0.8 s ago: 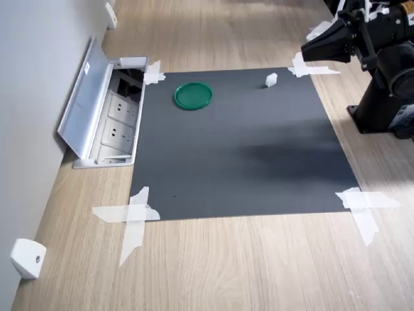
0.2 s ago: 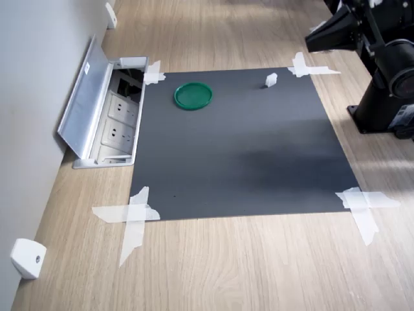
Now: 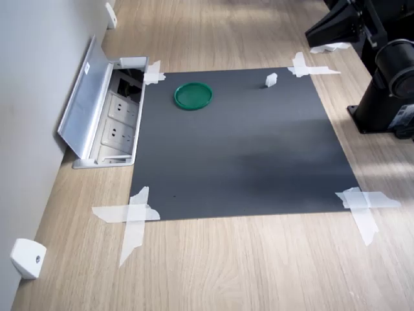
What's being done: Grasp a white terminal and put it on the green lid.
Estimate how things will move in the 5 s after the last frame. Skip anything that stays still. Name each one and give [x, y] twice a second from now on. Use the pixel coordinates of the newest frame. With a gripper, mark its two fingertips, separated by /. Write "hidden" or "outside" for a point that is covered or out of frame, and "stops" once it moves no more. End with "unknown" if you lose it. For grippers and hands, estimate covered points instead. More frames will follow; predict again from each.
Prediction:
black robot gripper: [307, 40]/[310, 44] [312, 45]/[316, 49] [294, 50]/[298, 52] [280, 50]/[288, 55] [273, 37]/[291, 52] [268, 42]/[288, 58] [263, 52]/[281, 67] [263, 69]/[281, 83] [258, 72]/[276, 86] [259, 78]/[277, 90] [265, 83]/[272, 88]

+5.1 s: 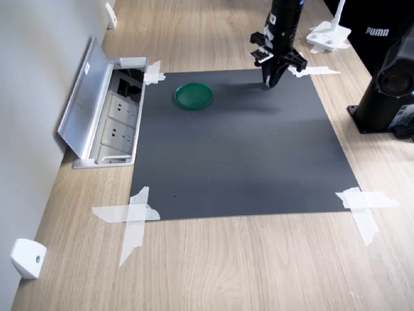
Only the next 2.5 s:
white terminal: [270, 80] [238, 46] [195, 49] [192, 85] [194, 89] [194, 89]
black robot gripper: [266, 84]/[271, 87] [234, 51]/[239, 55] [191, 52]/[197, 56] [188, 88]/[194, 92] [186, 87]/[201, 97] [186, 4]/[197, 16]

